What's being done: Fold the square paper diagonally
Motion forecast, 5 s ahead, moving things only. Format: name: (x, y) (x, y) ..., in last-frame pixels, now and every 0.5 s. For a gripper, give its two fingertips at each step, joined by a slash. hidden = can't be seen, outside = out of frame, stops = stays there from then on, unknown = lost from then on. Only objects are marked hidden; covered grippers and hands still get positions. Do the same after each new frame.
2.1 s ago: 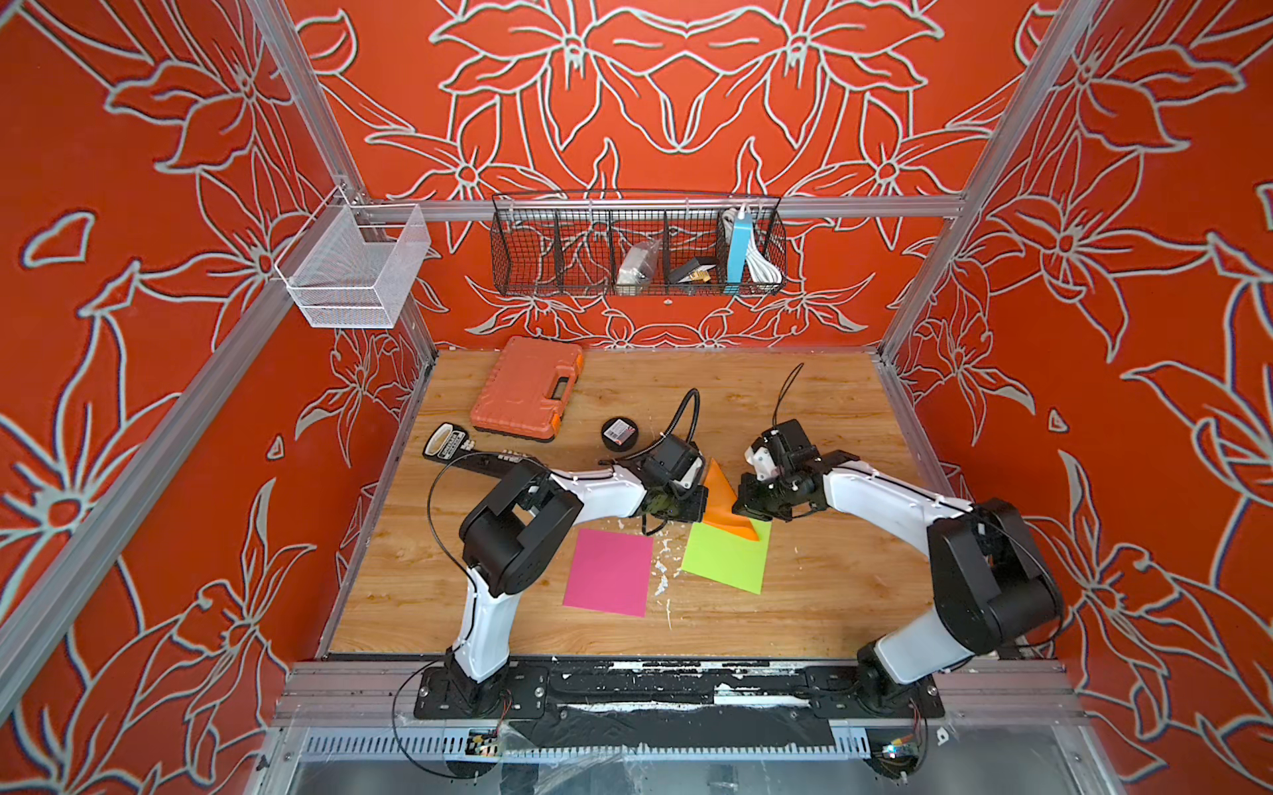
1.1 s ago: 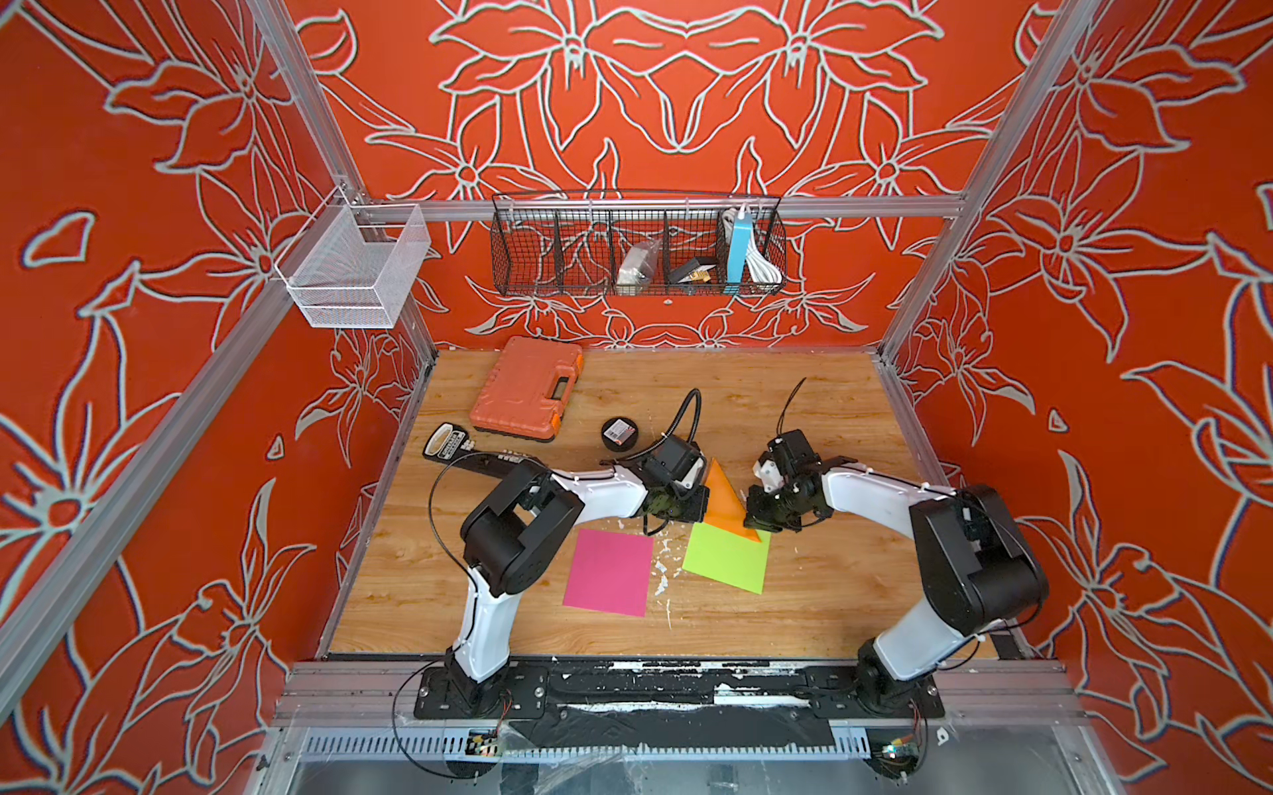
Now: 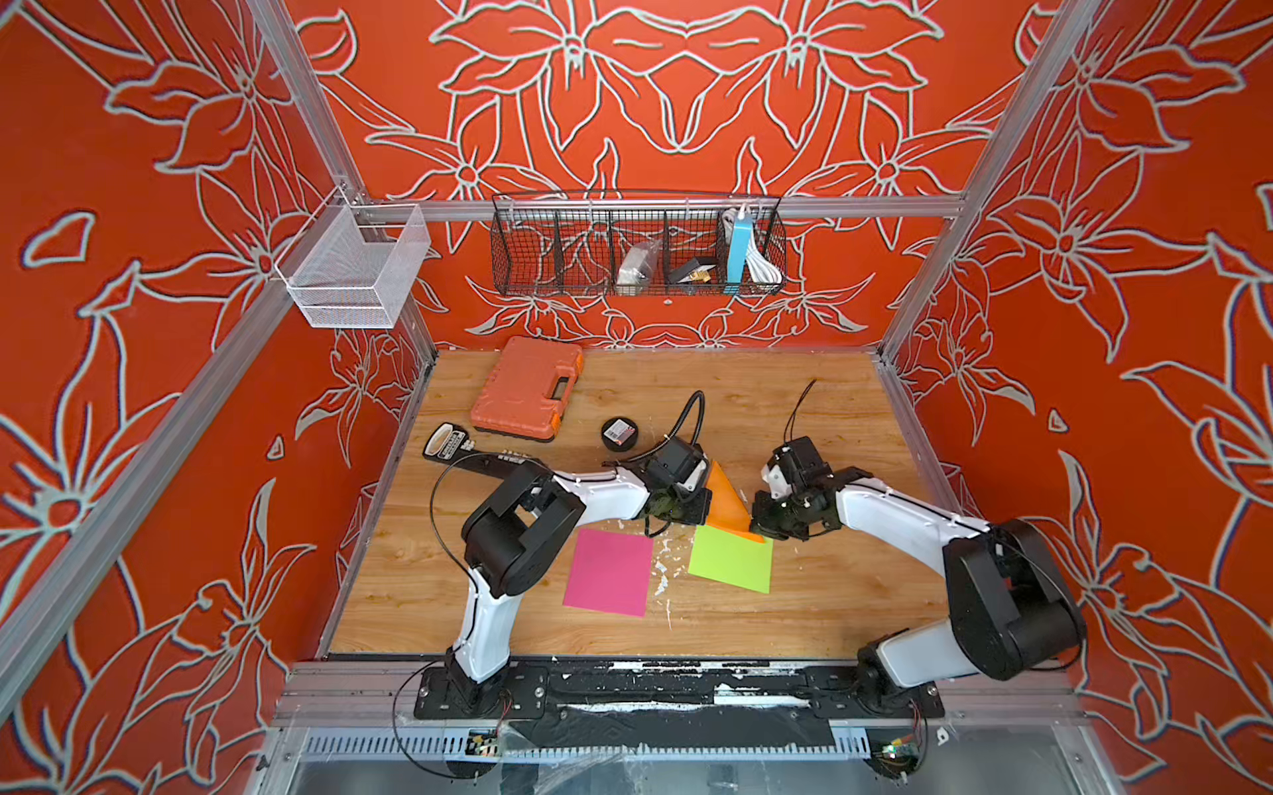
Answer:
robot's right gripper: (752, 528)/(752, 528) (746, 532)/(747, 532) (757, 533)/(757, 533) (767, 535)/(767, 535) (764, 530)/(764, 530) (760, 541)/(760, 541) (771, 539)/(771, 539) (761, 529)/(761, 529) (731, 503)/(732, 503) stops

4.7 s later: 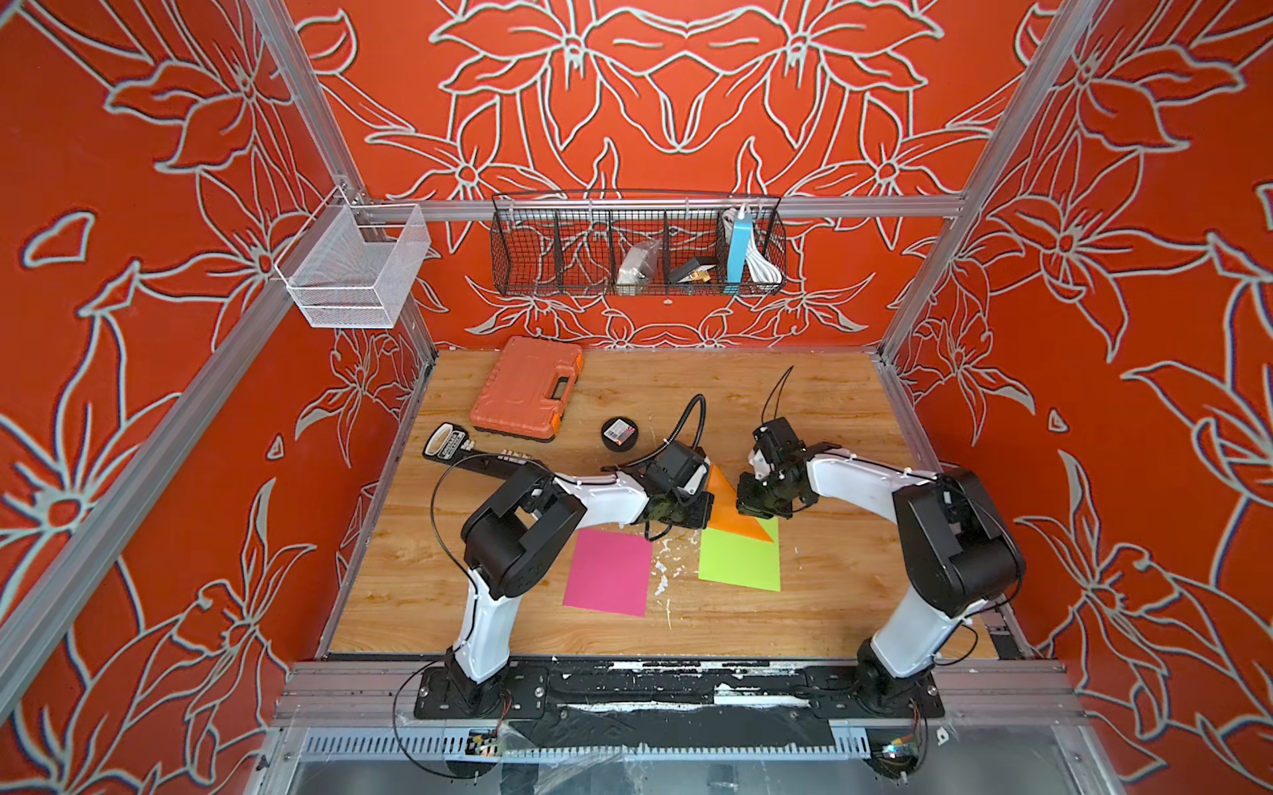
lime green paper: (740, 549) (753, 536) stops
robot's left gripper: (710, 518)/(710, 518) (725, 533)/(725, 533) (711, 512)/(715, 513) (713, 487)/(713, 487) (716, 500)/(716, 500) stops
robot's right gripper: (740, 511)/(740, 511) (731, 502)/(731, 502) (726, 505)/(726, 505) (725, 505)/(725, 505) (723, 505)/(723, 505) (722, 502)/(722, 502) (720, 496)/(720, 496) (719, 502)/(719, 502) (734, 501)/(735, 501) (751, 505)/(751, 505) (767, 506)/(767, 506)

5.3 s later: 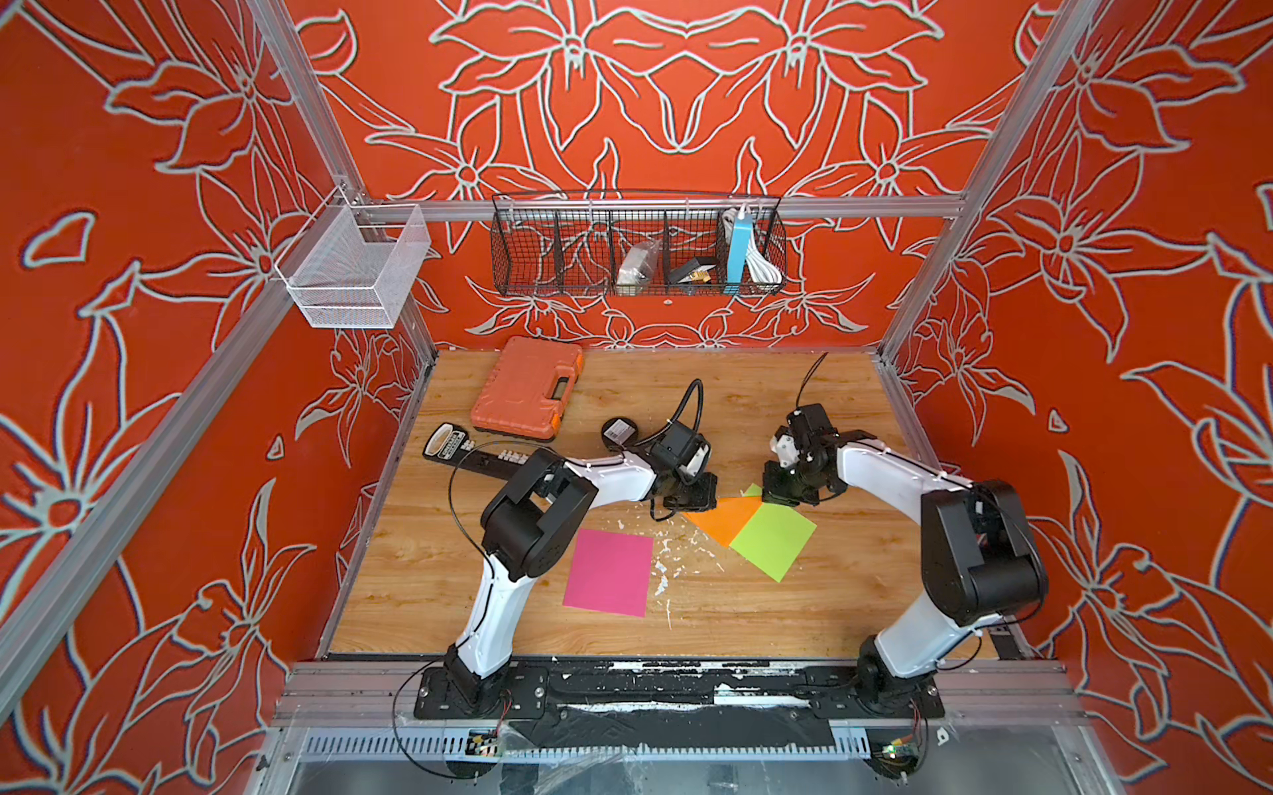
robot's right gripper: (763, 499)/(763, 499) (731, 500)/(731, 500) (729, 499)/(729, 499) (737, 497)/(738, 498) (751, 496)/(751, 496) (767, 498)/(768, 498) (748, 485)/(748, 485) (725, 498)/(725, 498) stops

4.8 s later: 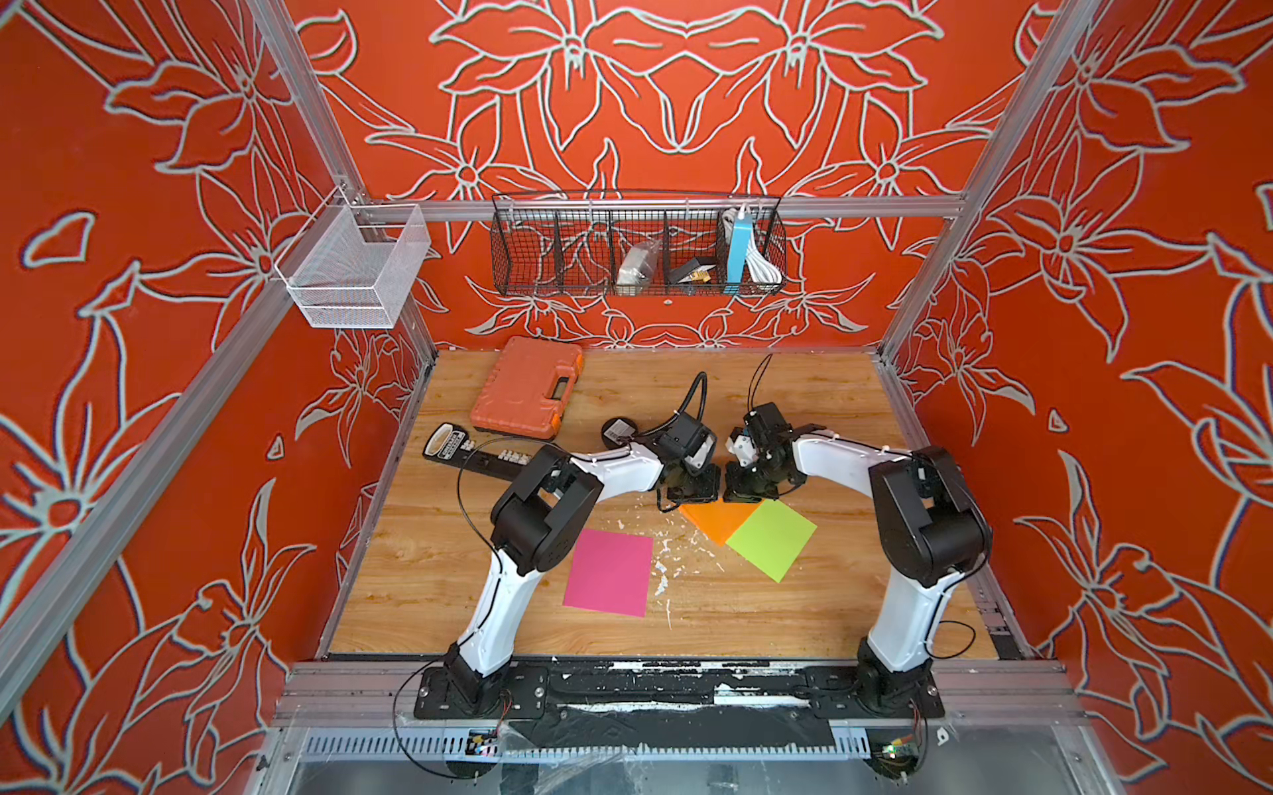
orange paper: (718, 517) (718, 517) (718, 517) (718, 517) (718, 517) (718, 517) (719, 514) (721, 510) (722, 507) (720, 507) (704, 481)
lime green paper: (766, 533) (766, 533) (766, 533) (766, 533) (766, 533) (766, 533) (766, 533) (766, 533) (766, 533) (766, 533) (748, 512)
robot's left gripper: (718, 497)/(718, 497) (715, 497)/(715, 497) (698, 498)/(698, 498) (686, 497)/(686, 497) (673, 498)/(673, 498) (667, 499)/(667, 499) (642, 506)/(642, 506) stops
robot's right gripper: (725, 499)/(725, 499) (725, 499)/(726, 499) (726, 498)/(726, 498) (726, 498)/(726, 498) (726, 498)/(726, 498) (726, 498)/(726, 498) (731, 496)/(731, 496) (716, 451)/(716, 451) (725, 471)/(726, 471) (723, 518)/(724, 518) (708, 497)/(708, 497)

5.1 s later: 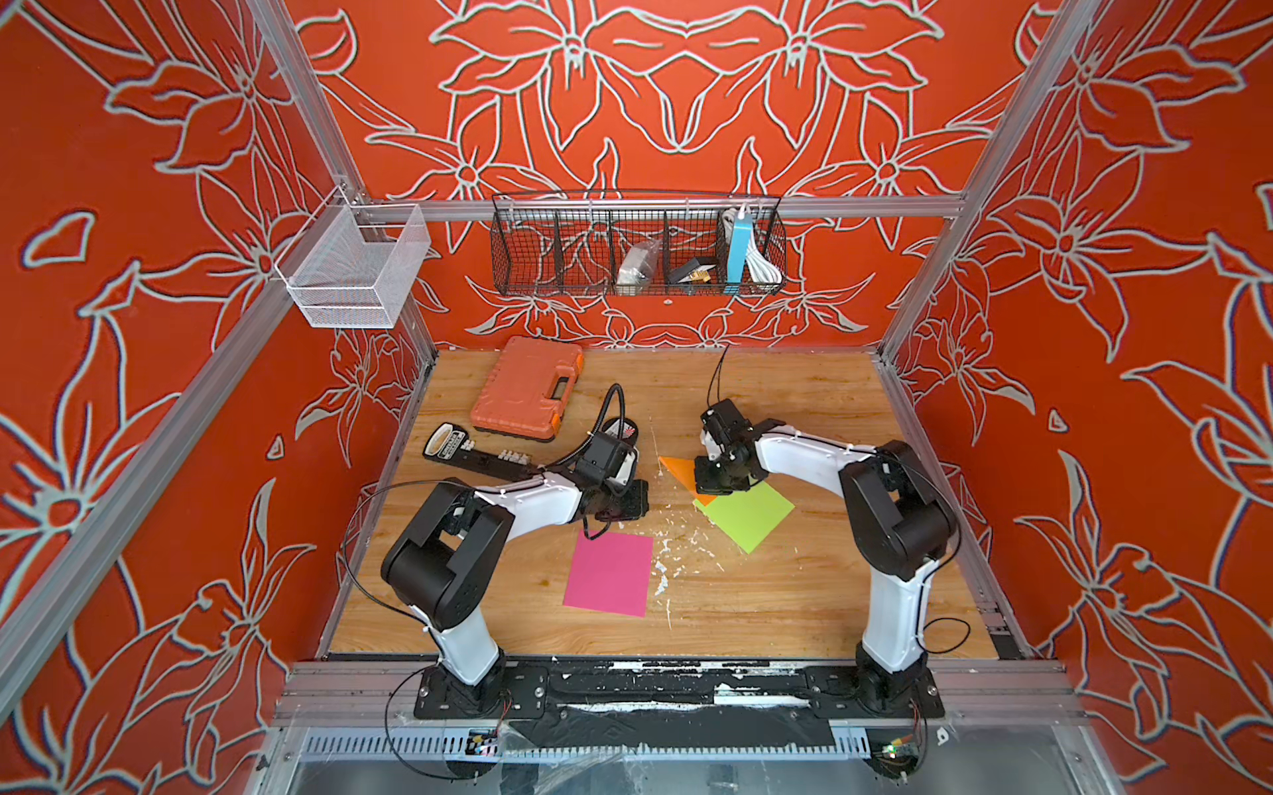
orange paper: (700, 475) (690, 451) stops
lime green paper: (744, 507) (726, 481) (727, 486) (729, 491) (731, 497) (737, 509) stops
robot's left gripper: (649, 508)/(649, 508) (659, 511)/(659, 511) (671, 512)/(672, 512) (677, 510)/(689, 510) (682, 509)/(692, 510) (720, 514)/(733, 517) stops
robot's right gripper: (703, 490)/(704, 490) (690, 462)/(690, 462) (721, 478)/(721, 478) (724, 493)/(726, 493) (735, 522)/(735, 522) (761, 506)/(791, 511) (770, 499)/(801, 510) (762, 508)/(792, 519) (745, 496)/(770, 511) (730, 493)/(752, 510) (736, 489)/(760, 503)

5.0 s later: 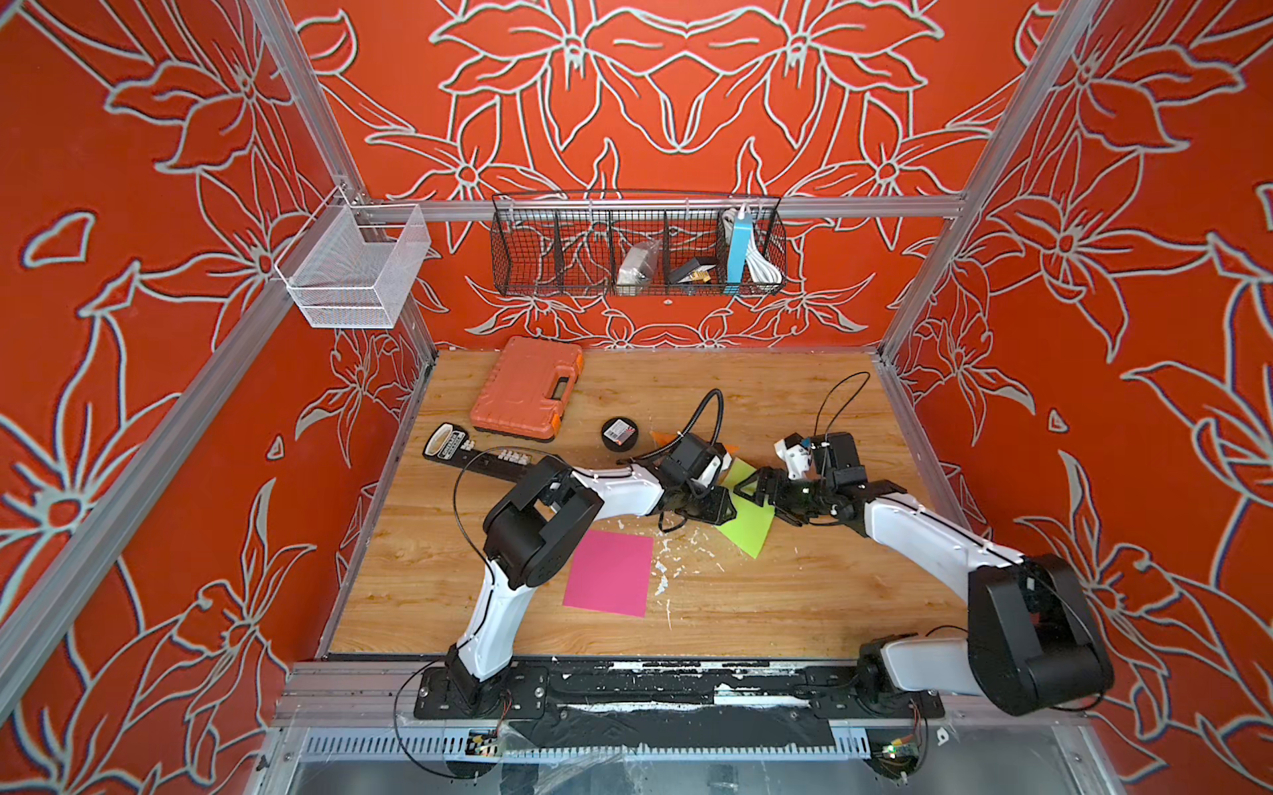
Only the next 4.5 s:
robot's left gripper: (725, 514)/(735, 516) (725, 513)/(735, 515) (725, 513)/(735, 515) (725, 513)/(735, 515) (725, 514)/(734, 515) (725, 515)/(731, 516) (724, 516)/(729, 517) (717, 517)/(723, 518) (701, 510)/(708, 511) (702, 514)/(702, 514)
robot's right gripper: (736, 489)/(760, 503) (754, 492)/(771, 498) (764, 493)/(776, 496) (772, 491)/(773, 492) (754, 495)/(754, 495) (738, 493)/(738, 493) (728, 496)/(728, 496) (751, 479)/(751, 479) stops

